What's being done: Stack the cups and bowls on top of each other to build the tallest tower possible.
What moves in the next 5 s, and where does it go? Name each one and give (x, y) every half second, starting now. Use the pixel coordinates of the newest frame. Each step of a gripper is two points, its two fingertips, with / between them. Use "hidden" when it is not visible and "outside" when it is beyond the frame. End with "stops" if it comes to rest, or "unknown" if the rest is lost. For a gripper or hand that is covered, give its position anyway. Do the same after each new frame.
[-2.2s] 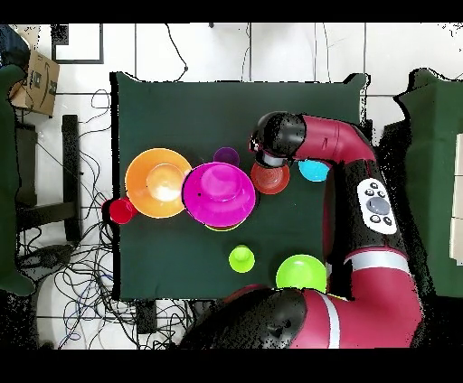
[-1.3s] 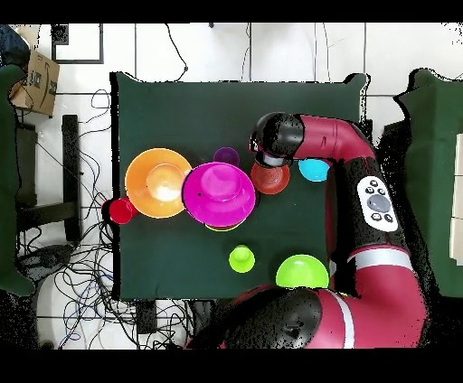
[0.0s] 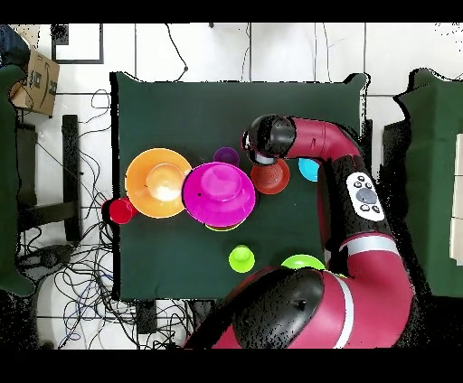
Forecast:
gripper: (252, 143)/(265, 146) (254, 145)/(267, 147) (262, 139)/(275, 142) (267, 137)/(280, 139) (269, 136)/(282, 138) (271, 144)/(284, 144) (278, 146)/(292, 146) (298, 138)/(312, 138) (307, 133)/(322, 133) (296, 146)/(311, 146) (285, 159)/(299, 159)

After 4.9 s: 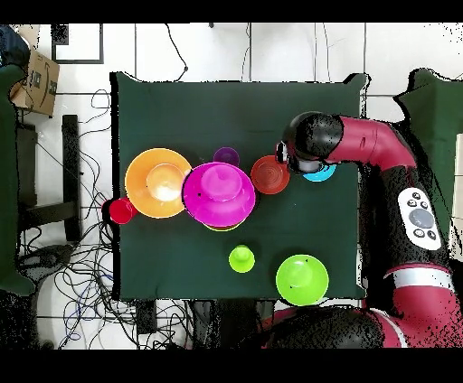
gripper: (285, 159)/(300, 159) (289, 159)/(304, 159) (290, 163)/(304, 163) (288, 166)/(301, 166) (289, 167)/(302, 166) (289, 167)/(303, 166) (289, 167)/(303, 166) (289, 167)/(302, 166) (282, 170)/(295, 170) stops

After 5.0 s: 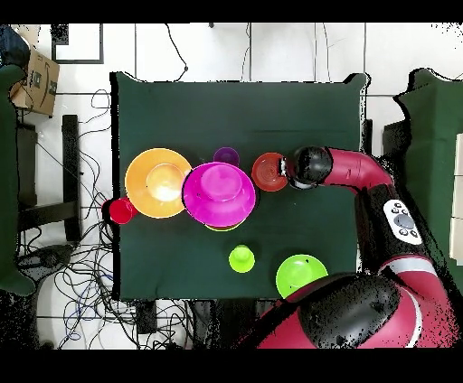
red bowl: (271, 172) (272, 172) (273, 172) (277, 163) (278, 163) (276, 167) (275, 181) (277, 186) (283, 189) (289, 191) (284, 195)
gripper: (283, 168)/(296, 167) (283, 168)/(296, 167) (283, 168)/(296, 167) (291, 164)/(291, 164) (291, 163)/(291, 163) (291, 165)/(291, 165) (290, 176)/(290, 176) (297, 181)/(297, 181) (307, 188)/(307, 188) (316, 193)/(316, 193) (317, 193)/(317, 193)

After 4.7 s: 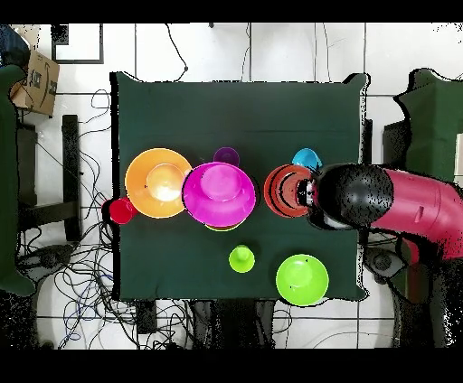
red bowl: (291, 191) (280, 199) (264, 204) (244, 204) (231, 198) (225, 199) (224, 204) (227, 208) (231, 203) stops
gripper: (319, 193)/(319, 193) (311, 196)/(311, 196) (291, 205)/(291, 205) (269, 201)/(269, 201) (255, 194)/(255, 194) (247, 196)/(247, 196) (244, 203)/(244, 203) (246, 210)/(249, 210) (239, 210)/(254, 211) (240, 210)/(255, 211) (244, 204)/(259, 205)

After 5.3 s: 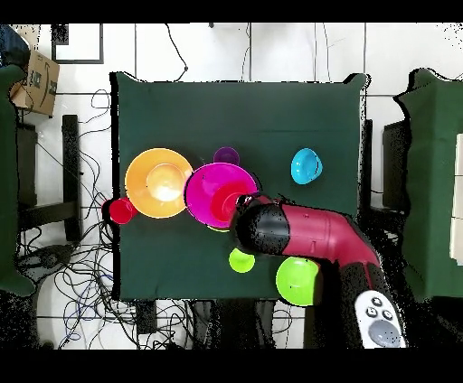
gripper: (255, 200)/(271, 202) (277, 199)/(293, 203) (291, 189)/(306, 192) (285, 183)/(299, 184) (284, 186)/(297, 187) (297, 183)/(311, 185) (306, 175)/(320, 178) (306, 169)/(321, 171) (305, 166)/(319, 168) (305, 162)/(319, 164) (310, 160)/(324, 162)

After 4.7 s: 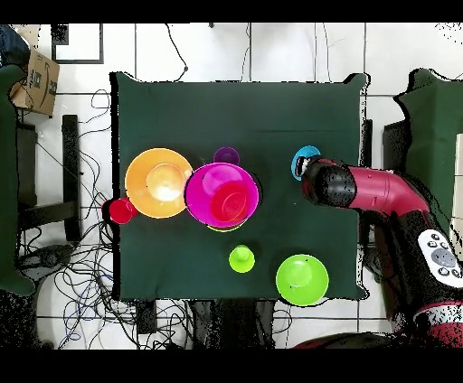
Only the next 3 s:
small blue bowl: (307, 163) (310, 163) (312, 165) stops
gripper: (307, 160)/(321, 162) (314, 160)/(328, 162) (316, 161)/(330, 164) (316, 161)/(330, 164) (319, 163)/(333, 165) (317, 169)/(331, 170) (311, 174)/(325, 174)

